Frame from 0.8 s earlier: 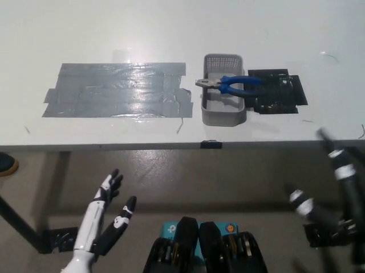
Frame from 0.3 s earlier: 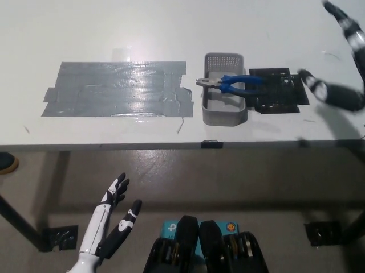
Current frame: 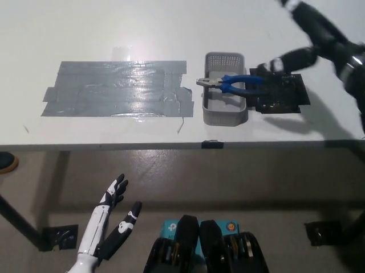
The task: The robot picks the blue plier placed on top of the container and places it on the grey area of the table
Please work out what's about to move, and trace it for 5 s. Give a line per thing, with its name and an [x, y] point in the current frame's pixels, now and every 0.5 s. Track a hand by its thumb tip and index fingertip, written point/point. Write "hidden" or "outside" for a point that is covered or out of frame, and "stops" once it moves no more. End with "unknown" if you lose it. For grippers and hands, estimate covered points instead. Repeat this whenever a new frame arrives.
blue-handled pliers: [233, 85] [233, 85] [233, 85] [233, 85] [233, 85] [234, 86] [237, 84] [244, 76] [261, 30] [220, 25] [159, 55]
left robot hand: [139, 203]/[123, 175] [137, 204]/[121, 175] [135, 203]/[119, 174] [132, 201]/[118, 173] [127, 197]/[117, 170] [121, 192]/[115, 165] [117, 187]/[113, 159] [115, 183]/[111, 154] [116, 177]/[112, 148] [116, 176]/[115, 147] [122, 177]/[118, 148]
right robot hand: [259, 67]/[274, 0] [227, 77]/[217, 22] [225, 91]/[216, 42] [224, 102]/[216, 59] [225, 105]/[214, 63] [224, 108]/[214, 76] [226, 107]/[218, 86] [233, 94]/[225, 78] [247, 51]/[241, 35] [205, 48]/[196, 32] [146, 76]/[136, 59]

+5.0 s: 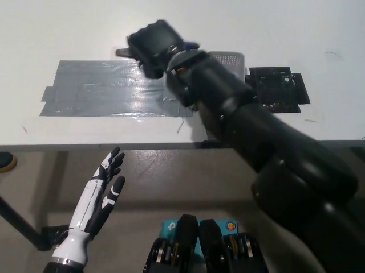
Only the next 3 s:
blue-handled pliers: [159, 55] [148, 80] [162, 114] stops
left robot hand: [122, 177]/[118, 148] [128, 177]/[119, 147] [136, 177]/[126, 146] [141, 181]/[129, 148] [131, 176]/[127, 147] [127, 172]/[127, 148] [124, 178]/[125, 152]
right robot hand: [146, 76]/[136, 59] [137, 104]/[128, 86] [143, 104]/[131, 58] [140, 66]/[133, 6] outside [258, 87]/[290, 7] [265, 150]/[304, 79]

